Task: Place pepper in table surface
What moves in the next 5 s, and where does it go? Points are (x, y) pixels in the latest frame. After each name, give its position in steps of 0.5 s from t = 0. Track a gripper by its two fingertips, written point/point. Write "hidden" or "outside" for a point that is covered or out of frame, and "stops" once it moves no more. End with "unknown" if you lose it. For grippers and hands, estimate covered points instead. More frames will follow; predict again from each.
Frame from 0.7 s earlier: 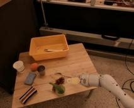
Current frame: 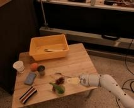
robot's right gripper: (74, 76)/(66, 81) (74, 76)/(66, 81) (74, 76)/(66, 81) (74, 76)/(66, 80) (70, 74)/(62, 80) (59, 72)/(53, 81) (62, 76)/(56, 85) (59, 80)/(53, 91) (55, 81)/(50, 93) (52, 85)/(50, 90) (53, 81)/(53, 82)

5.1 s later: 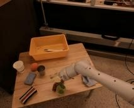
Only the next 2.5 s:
green pepper: (59, 86) (64, 70) (68, 60) (71, 60) (73, 64) (75, 66)
robot's right gripper: (54, 79)/(53, 80) (60, 64)/(59, 65) (65, 51)/(64, 52) (68, 53)/(67, 53) (70, 59)/(69, 59) (74, 60)/(68, 61)

